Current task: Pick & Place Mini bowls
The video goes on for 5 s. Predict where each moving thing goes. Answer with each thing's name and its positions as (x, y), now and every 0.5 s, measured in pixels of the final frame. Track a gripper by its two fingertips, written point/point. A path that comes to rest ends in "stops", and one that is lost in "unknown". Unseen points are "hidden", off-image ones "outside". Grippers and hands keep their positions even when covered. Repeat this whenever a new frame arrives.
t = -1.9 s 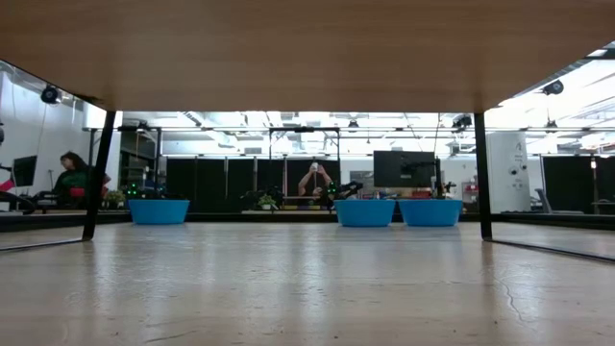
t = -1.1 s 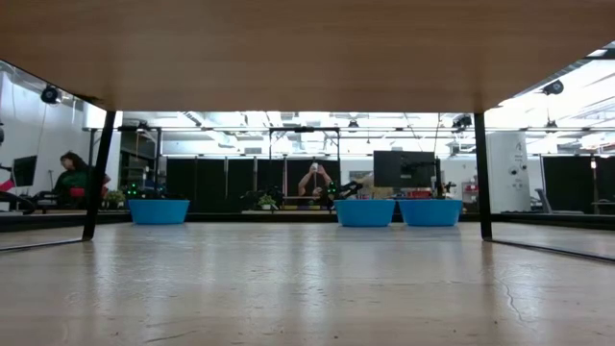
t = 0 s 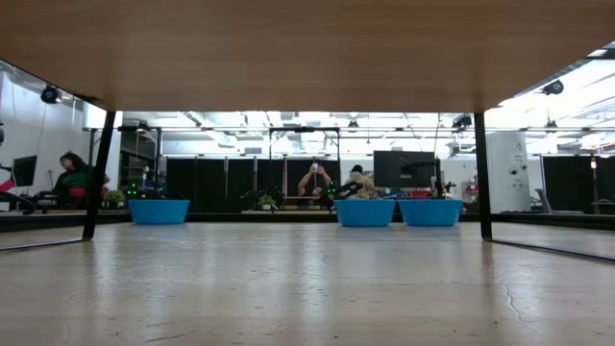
right gripper: outside outside outside outside outside outside outside outside (439, 125)/(454, 133) (451, 171)/(469, 176) (450, 195)/(466, 199)

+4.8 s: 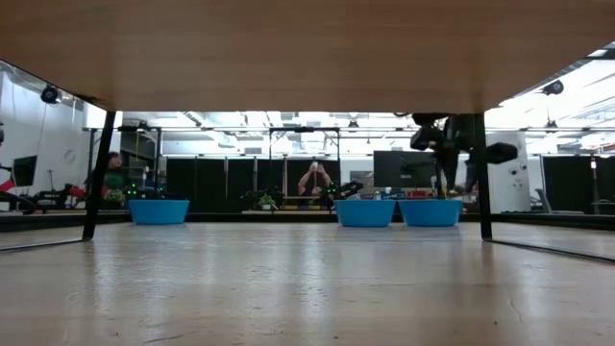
blue plastic bowl: (430, 212) (425, 212) (425, 212) (429, 194) hidden hidden hidden hidden hidden hidden hidden
right gripper: (451, 189)/(468, 193) (450, 204)/(463, 208) (451, 208)/(458, 210) (455, 187)/(460, 190) outside outside outside outside outside outside outside

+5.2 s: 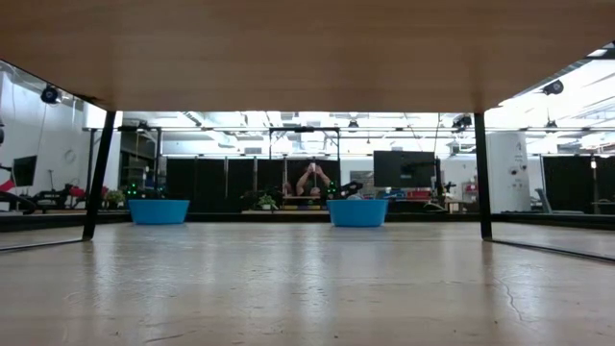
right gripper: outside outside outside outside outside outside outside outside (376, 131)/(398, 137) (376, 157)/(400, 163) (376, 186)/(403, 190)

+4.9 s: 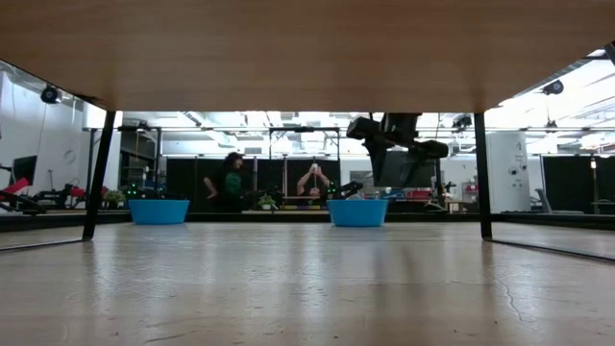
blue plastic bowl: (357, 212) (357, 212) (357, 212) (359, 212) (357, 189) hidden hidden hidden hidden hidden hidden
right gripper: (376, 184)/(403, 188) (378, 194)/(402, 199) (379, 202)/(400, 207) (384, 208)/(394, 211) (383, 186)/(389, 189) outside outside outside outside outside outside

